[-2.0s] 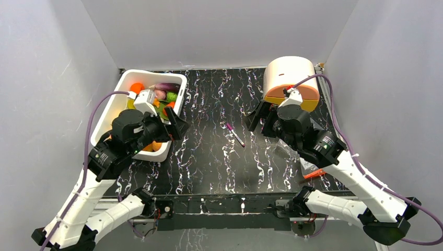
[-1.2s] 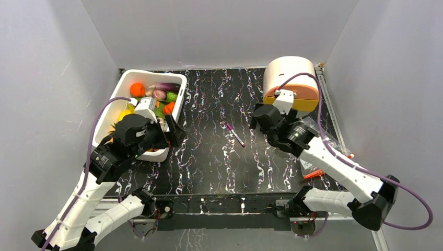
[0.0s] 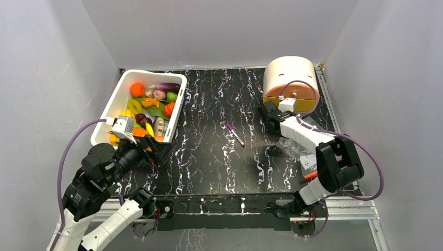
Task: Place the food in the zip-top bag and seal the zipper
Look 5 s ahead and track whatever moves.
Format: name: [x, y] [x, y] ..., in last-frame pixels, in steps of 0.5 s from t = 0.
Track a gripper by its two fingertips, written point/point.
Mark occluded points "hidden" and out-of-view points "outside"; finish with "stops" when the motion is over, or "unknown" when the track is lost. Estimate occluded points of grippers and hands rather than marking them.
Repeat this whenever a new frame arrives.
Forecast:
clear zip-top bag with orange zipper: [311, 148] [313, 149] [297, 147] [257, 134] [226, 120] [217, 115] [205, 115] [200, 117] [196, 123] [195, 128] [199, 129]
robot's left gripper: [157, 139]/[175, 144] [161, 140]/[179, 147] [169, 135]/[186, 148] [178, 139]/[192, 154] [188, 140]/[199, 157] [198, 127]/[208, 146] [200, 128]/[209, 147] [206, 137]/[208, 141] [205, 142]/[205, 142] [203, 135]/[203, 135] [205, 134]/[205, 134]
robot's right gripper: [286, 132]/[290, 132] [289, 134]/[289, 134] [287, 120]/[287, 120] [252, 112]/[252, 112] [234, 100]/[234, 100] [217, 91]/[217, 91] [204, 94]/[204, 94] [200, 94]/[200, 94] [216, 105]/[222, 110] [231, 140]/[237, 132] [224, 147]/[228, 139]

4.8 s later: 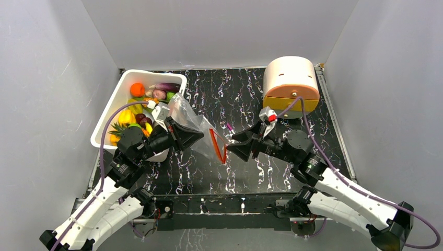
clear zip-top bag with orange zipper: [197, 128] [201, 131] [212, 130] [238, 138] [225, 150] [222, 150] [232, 140] [237, 144] [226, 142] [216, 139] [206, 137]
robot's left gripper: [204, 134]/[204, 134] [206, 133]/[206, 133] [199, 128]/[206, 132] [202, 127]/[211, 134] [199, 134]/[210, 139] [202, 136]/[205, 137] [194, 134]/[194, 134] [199, 133]/[208, 140] [200, 135]/[210, 140] [201, 137]/[201, 137] [201, 135]/[201, 135]
robot's right gripper: [227, 145]/[231, 137] [223, 144]/[226, 139] [236, 139]/[236, 139] [235, 132]/[235, 132] [216, 140]/[216, 140] [215, 140]/[215, 140] [234, 136]/[234, 136] [228, 135]/[228, 135] [218, 137]/[218, 137] [222, 137]/[222, 137] [212, 135]/[217, 137]

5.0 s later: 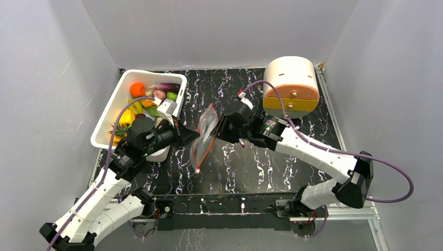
clear zip-top bag with orange zipper: [205, 137] [211, 138] [216, 144] [218, 146] [214, 145] [210, 141] [207, 137] [220, 136] [224, 142] [232, 142] [234, 143]
robot's left gripper: [200, 134]/[200, 134] [189, 134]/[189, 134] [196, 135]/[205, 141] [201, 138]/[211, 143] [203, 136]/[211, 140] [203, 134]/[203, 134] [196, 133]/[196, 133] [195, 135]/[196, 135] [183, 128]/[198, 130] [158, 127]/[178, 120] [137, 124]/[153, 113]
robot's right gripper: [212, 134]/[216, 136] [236, 127]/[236, 127] [225, 137]/[225, 137] [222, 138]/[222, 138] [218, 135]/[218, 135] [210, 142]/[216, 142] [226, 136]/[226, 136] [235, 138]/[235, 138] [236, 140]/[236, 140] [239, 141]/[239, 141] [239, 143]/[239, 143]

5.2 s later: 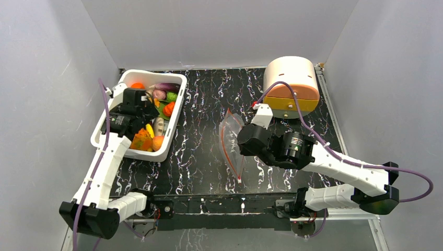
clear zip-top bag with orange zipper: [233, 144] [233, 144] [234, 145] [231, 145] [229, 146] [236, 139] [222, 141] [199, 135] [205, 142] [213, 142] [213, 141]
orange toy pineapple: [132, 137] [132, 137] [132, 137] [132, 136] [132, 134] [134, 125] [161, 113] [181, 103] [182, 112] [180, 115] [183, 111]
robot's left gripper: [136, 124]/[152, 113] [119, 132]/[129, 118] [119, 137]/[128, 123] [124, 143]/[132, 131] [123, 136]/[128, 128] [127, 119]/[134, 112] [159, 103]/[165, 99] [181, 91]/[182, 88] [177, 107]/[180, 103] [177, 109]/[179, 104] [180, 104]/[180, 97]
robot's right gripper: [239, 143]/[239, 143] [239, 143]/[239, 143] [240, 144]/[240, 144] [236, 144]/[236, 144] [235, 145]/[235, 145] [237, 138]/[237, 138] [219, 134]/[219, 134] [200, 128]/[200, 128] [200, 127]/[200, 127] [199, 125]/[199, 125] [205, 118]/[205, 118]

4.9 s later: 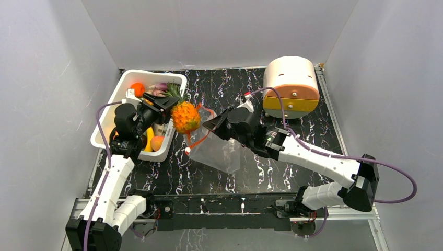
clear zip-top bag with orange zipper: [213, 141] [214, 139] [214, 138] [215, 138] [211, 140] [209, 137] [206, 134] [207, 136] [208, 136] [205, 135] [208, 131]
orange toy pineapple: [183, 111] [182, 111] [184, 111] [188, 116] [183, 121] [182, 122] [181, 124] [180, 126] [180, 125] [181, 127] [186, 127]
robot's left gripper: [178, 105]/[179, 99] [181, 105]/[180, 98] [180, 104]/[181, 99] [183, 106]/[187, 103] [178, 110]/[184, 108] [172, 111]/[178, 107] [170, 116]/[175, 111] [175, 121]/[177, 113] stops
robot's right gripper: [204, 124]/[204, 124] [203, 116]/[203, 116] [205, 118]/[205, 118] [203, 113]/[203, 113] [195, 119]/[195, 119] [183, 118]/[183, 118] [182, 119]/[182, 119] [186, 116]/[186, 116] [189, 118]/[189, 118] [183, 113]/[183, 113] [182, 115]/[182, 115]

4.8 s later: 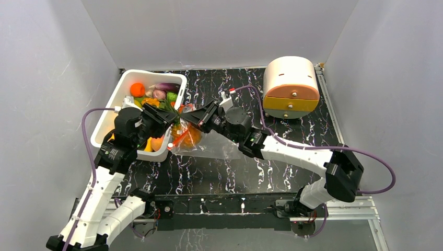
clear zip-top bag with orange zipper: [204, 135] [213, 126] [220, 120] [221, 121] [219, 125] [215, 132] [211, 139] [209, 140] [208, 140] [208, 129] [208, 132]
orange toy pineapple: [181, 128] [193, 127] [201, 126] [201, 127] [203, 131] [210, 142] [216, 152] [214, 153] [214, 153] [210, 140] [204, 145]
robot's left gripper: [173, 120]/[177, 115] [168, 122]/[176, 116] [173, 133]/[179, 130] [187, 136]/[192, 134] [190, 128]/[190, 128] [193, 124]/[193, 124] [182, 128]/[189, 126] [184, 128]/[193, 126] [189, 131]/[189, 131] [195, 117]/[195, 117] [200, 124]/[200, 124]
robot's right gripper: [182, 115]/[182, 115] [193, 108]/[193, 108] [201, 106]/[201, 106] [200, 107]/[200, 107] [210, 113]/[210, 113] [223, 122]/[223, 122] [218, 132]/[218, 132] [214, 132]/[214, 132] [218, 127]/[218, 127] [222, 116]/[222, 116] [227, 127]/[228, 127]

